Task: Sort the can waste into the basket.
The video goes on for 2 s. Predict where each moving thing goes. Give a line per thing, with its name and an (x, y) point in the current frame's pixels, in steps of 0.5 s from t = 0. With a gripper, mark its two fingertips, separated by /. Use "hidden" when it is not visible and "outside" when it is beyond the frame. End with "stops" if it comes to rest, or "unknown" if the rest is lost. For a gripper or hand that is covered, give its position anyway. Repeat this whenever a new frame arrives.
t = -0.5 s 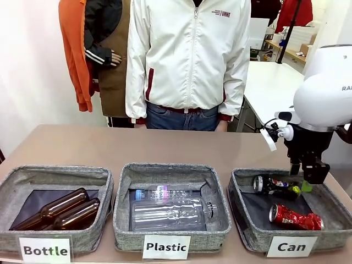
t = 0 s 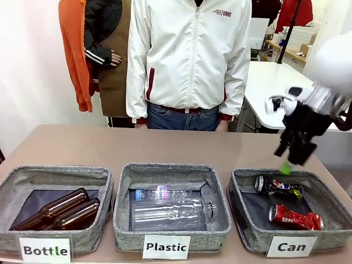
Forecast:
robot's right gripper: (277, 156)/(282, 170) (261, 132)/(262, 125) (260, 130)/(261, 119) stops

